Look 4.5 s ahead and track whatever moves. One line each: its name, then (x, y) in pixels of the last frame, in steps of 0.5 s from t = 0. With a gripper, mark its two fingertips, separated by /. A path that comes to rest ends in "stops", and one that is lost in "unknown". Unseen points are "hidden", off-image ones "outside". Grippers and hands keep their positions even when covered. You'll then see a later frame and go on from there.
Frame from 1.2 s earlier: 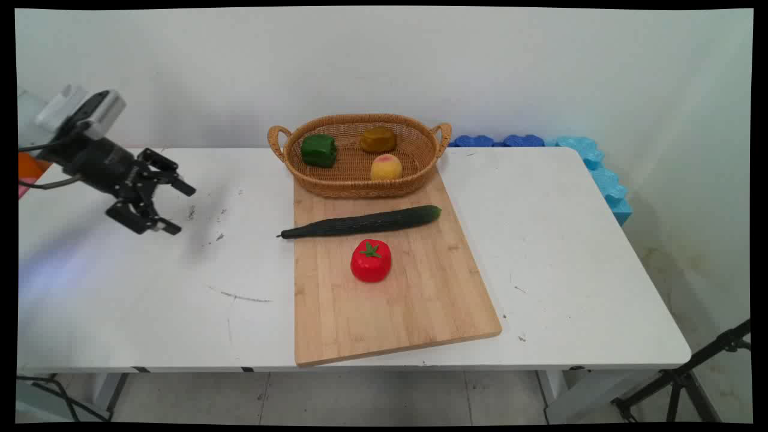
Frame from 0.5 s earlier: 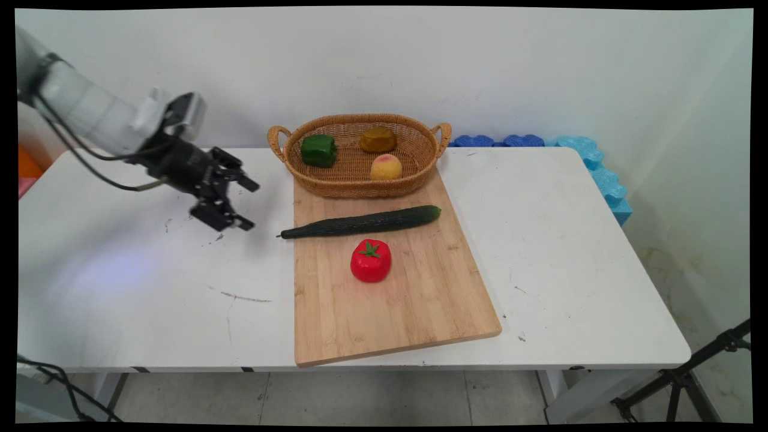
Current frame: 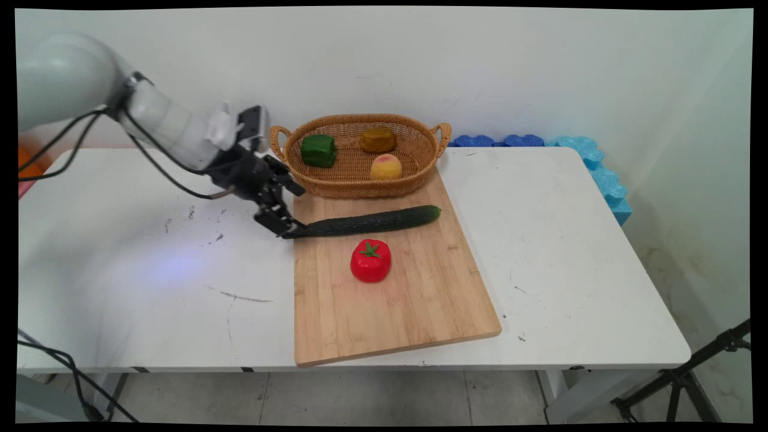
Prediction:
dark green cucumber: (365, 223) (365, 223) (365, 223) (365, 223) (366, 224) (367, 209) (361, 170) (357, 158) stops
black robot gripper: (302, 192)/(302, 230) (326, 199)/(328, 234) (338, 209)/(337, 235) (342, 217)/(339, 234) (343, 218)/(340, 233) (341, 202)/(338, 218) (334, 165)/(330, 180) (333, 148)/(329, 167) (334, 140)/(331, 164) (335, 133)/(332, 161)

